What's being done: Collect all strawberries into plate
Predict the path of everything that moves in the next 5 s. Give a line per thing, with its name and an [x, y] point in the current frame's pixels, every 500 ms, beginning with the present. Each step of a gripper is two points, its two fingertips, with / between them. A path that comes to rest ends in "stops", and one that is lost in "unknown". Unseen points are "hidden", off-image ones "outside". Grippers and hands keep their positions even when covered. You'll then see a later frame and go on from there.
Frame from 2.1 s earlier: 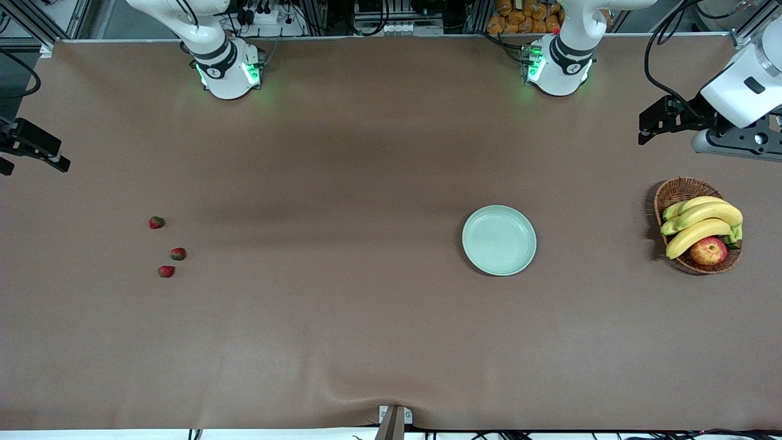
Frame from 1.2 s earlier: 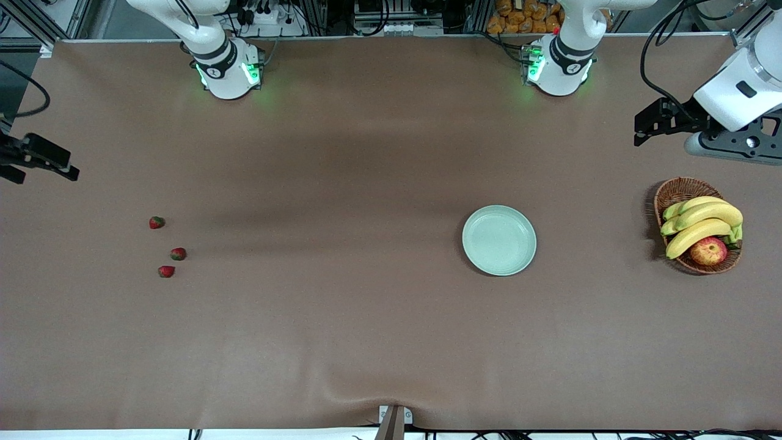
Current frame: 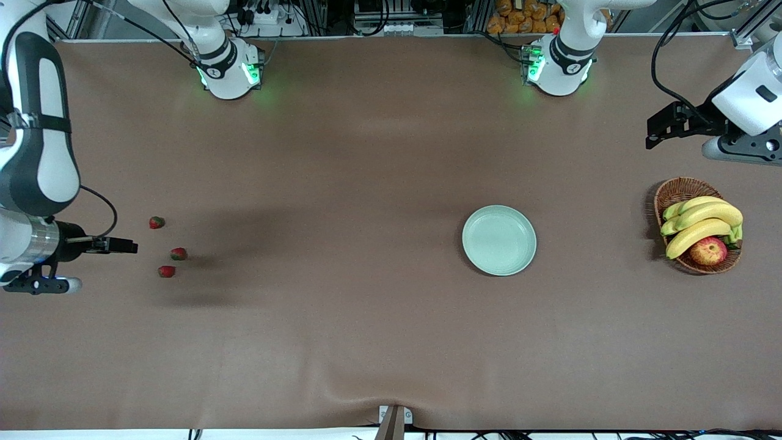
red strawberry: [166, 271] [166, 271] [166, 271] [166, 271] [166, 271] [166, 271] [172, 271] [203, 271] [233, 271] [266, 269] [306, 260]
robot's left gripper: [649, 146]/[701, 151] [647, 146]/[699, 151] [646, 145]/[698, 151] [645, 146]/[697, 152] [643, 148]/[695, 154] [643, 148]/[694, 154] [642, 148]/[694, 154] [638, 148]/[689, 154] [634, 149]/[685, 156] stops
robot's right gripper: [99, 248]/[135, 249] [119, 256]/[150, 262] [130, 269]/[153, 278] [147, 277]/[166, 285] [149, 276]/[168, 284] [151, 275]/[168, 282] [160, 271]/[172, 276] [160, 271]/[169, 275] [186, 270]/[195, 276] [269, 269]/[277, 277] [333, 257]/[341, 265]

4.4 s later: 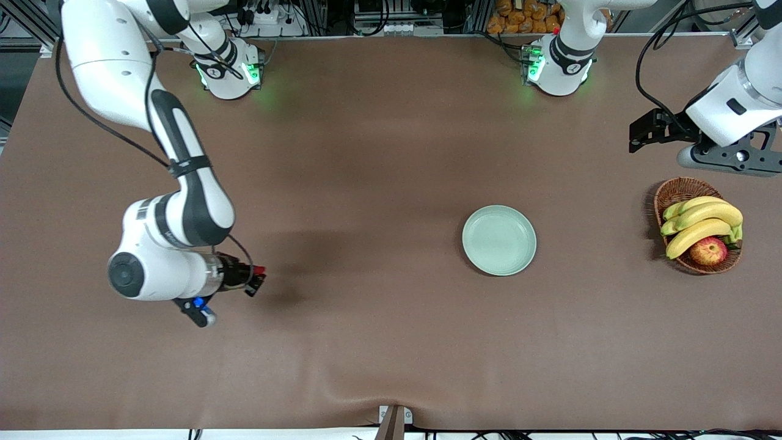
red strawberry: [258, 271] [297, 262] [337, 252] [355, 251] [347, 260] [341, 268] stops
robot's left gripper: [632, 149]/[683, 156] [632, 149]/[682, 156] [632, 150]/[682, 156] [630, 150]/[680, 157] [585, 166]/[632, 174] [499, 202]/[541, 208] [415, 231]/[453, 235] [364, 251]/[398, 256] [340, 255]/[373, 262] [334, 257]/[365, 266] [325, 260]/[356, 269]
robot's right gripper: [253, 270]/[262, 277] [322, 260]/[329, 269] [350, 246]/[357, 253] [344, 240]/[361, 258] [282, 256]/[302, 282] [185, 258]/[214, 274] [137, 257]/[170, 263] [150, 258]/[178, 262] [162, 253]/[180, 256] stops

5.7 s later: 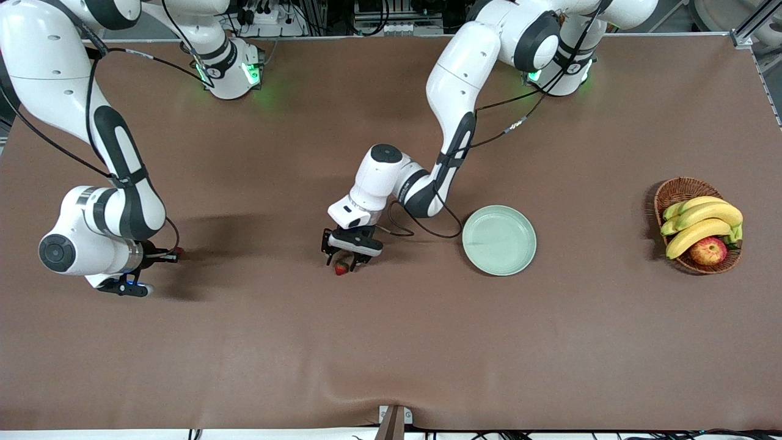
red strawberry: [341, 268] [340, 269] [358, 275] [377, 281] [407, 280] hidden hidden hidden hidden hidden [502, 230]
red strawberry: [178, 254] [178, 254] [190, 253] [203, 251] [262, 243] [331, 229] hidden hidden [402, 198] hidden hidden
robot's left gripper: [328, 264]/[350, 269] [332, 267]/[344, 269] [324, 268]/[335, 271] [351, 279]/[362, 280] [443, 269]/[455, 267] [501, 245]/[513, 243] [523, 239]/[534, 237] [512, 240]/[524, 239] [500, 248]/[533, 245] [444, 238]/[478, 237] [392, 221]/[424, 221]
robot's right gripper: [167, 254]/[176, 255] [167, 254]/[176, 255] [166, 253]/[175, 254] [182, 252]/[190, 254] [257, 245]/[265, 250] [344, 220]/[351, 227] [386, 195]/[393, 200] [395, 195]/[401, 201] [390, 192]/[407, 209] [357, 200]/[378, 227] [262, 227]/[288, 250]

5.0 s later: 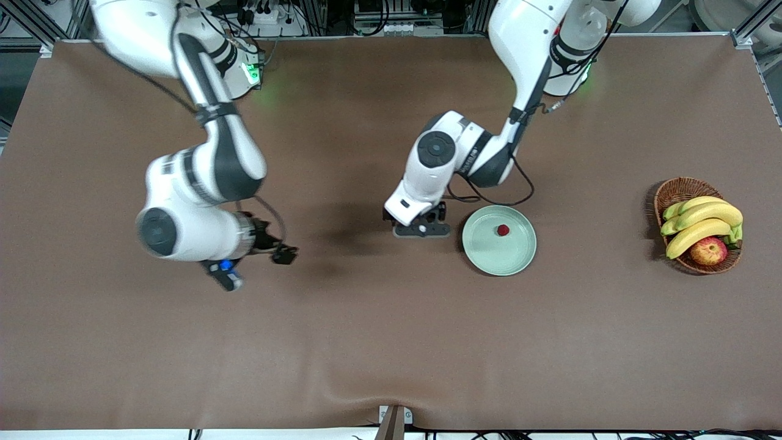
red strawberry: hidden [156, 222] [156, 222] [156, 222] [156, 222] [156, 222] [156, 223] [181, 226] [241, 229] hidden hidden
robot's left gripper: [392, 222]/[425, 222] [383, 207]/[414, 209] [384, 203]/[414, 206] [386, 198]/[411, 202] [396, 200]/[406, 201] [409, 213]/[420, 212] [488, 241]/[499, 237] [500, 250]/[510, 246] [510, 256]/[521, 252] [497, 259]/[528, 248] [479, 254]/[511, 245]
robot's right gripper: [264, 227]/[290, 250] [158, 232]/[192, 241] [126, 231]/[161, 232] [118, 225]/[150, 225] [129, 220]/[157, 221] [141, 220]/[161, 221] [154, 222]/[164, 222] [165, 225]/[175, 226] [255, 218]/[264, 223] [330, 209]/[338, 215] [382, 212]/[389, 219]

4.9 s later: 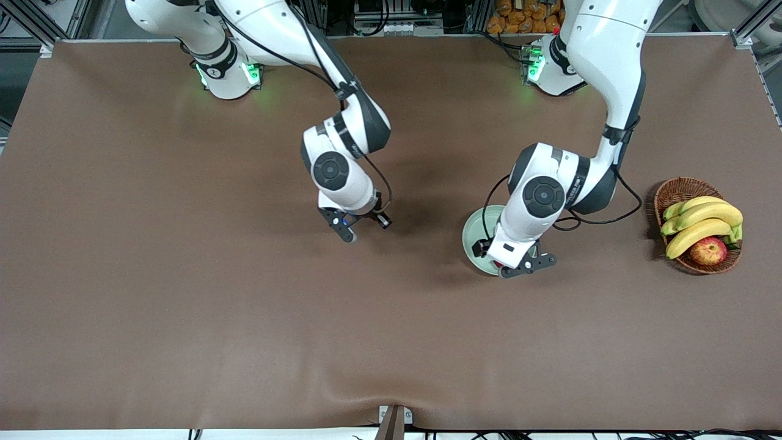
robot's left gripper: [482, 255]/[514, 246] [462, 249]/[495, 242] [440, 247]/[474, 243] [424, 245]/[456, 241] [388, 226]/[421, 223] [374, 221]/[406, 222] [374, 219]/[404, 221] [374, 217]/[402, 219] [381, 219]/[393, 220] [397, 232]/[410, 231] [472, 252]/[485, 249]
robot's right gripper: [377, 211]/[384, 218] [390, 209]/[397, 216] [389, 203]/[407, 223] [359, 213]/[381, 237] [282, 227]/[309, 251] [204, 233]/[234, 252] [122, 232]/[153, 247] [77, 217]/[113, 228] [70, 174]/[110, 181] [36, 178]/[81, 188] [25, 171]/[71, 181]

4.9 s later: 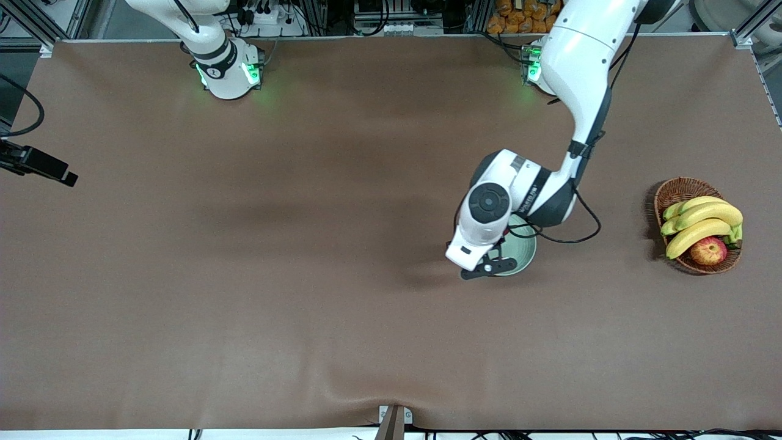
robot's left gripper: [466, 253]/[479, 250] [472, 239]/[485, 236] [479, 248]/[511, 241] [550, 235]/[592, 231] [618, 179]/[667, 180] [625, 149]/[678, 153] [635, 139]/[688, 142] [645, 136]/[700, 140] [652, 135]/[707, 139] stops

